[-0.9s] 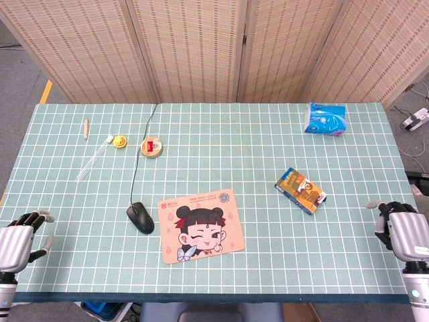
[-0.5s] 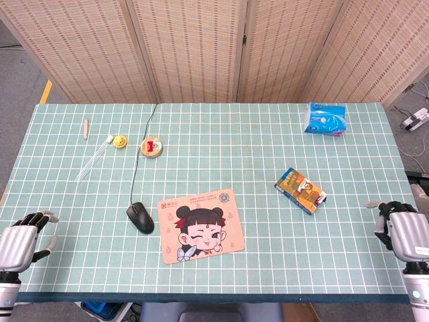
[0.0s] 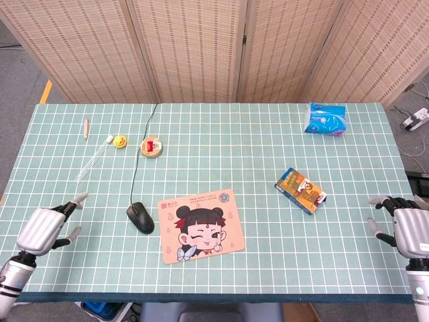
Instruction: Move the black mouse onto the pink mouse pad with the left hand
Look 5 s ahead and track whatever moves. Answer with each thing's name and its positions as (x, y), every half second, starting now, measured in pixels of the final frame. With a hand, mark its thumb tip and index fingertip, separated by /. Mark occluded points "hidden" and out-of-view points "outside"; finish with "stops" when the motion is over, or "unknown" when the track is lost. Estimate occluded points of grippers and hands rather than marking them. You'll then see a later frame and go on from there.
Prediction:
black wired mouse: (141, 218) (141, 218) (141, 218) (141, 218) (141, 218) (140, 218) (143, 218) (165, 223) (186, 227) (193, 226) (194, 225)
round tin with red label: (151, 148) (151, 148) (151, 148) (151, 148) (151, 148) (151, 148) (151, 148) (164, 148) (172, 148) stops
left robot hand: (80, 228)/(87, 195) (95, 247)/(117, 212) (110, 241)/(132, 213) (124, 235)/(145, 213) (134, 232)/(153, 211) (136, 233)/(156, 211) (138, 233)/(158, 212) (158, 237)/(179, 219) (179, 242)/(201, 226) (186, 243)/(208, 226) (178, 237)/(197, 217)
right robot hand: (369, 219)/(369, 201) (371, 219)/(371, 202) (372, 219)/(373, 202) (373, 219)/(374, 202) (372, 220)/(372, 202) (373, 220)/(373, 203) (374, 219)/(375, 203) (377, 219)/(378, 202) (385, 219)/(387, 200) stops

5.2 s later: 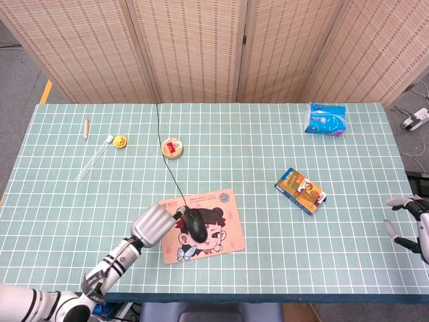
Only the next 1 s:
left robot hand: (168, 232)/(184, 209) (108, 233)/(121, 205) (61, 248)/(65, 222)

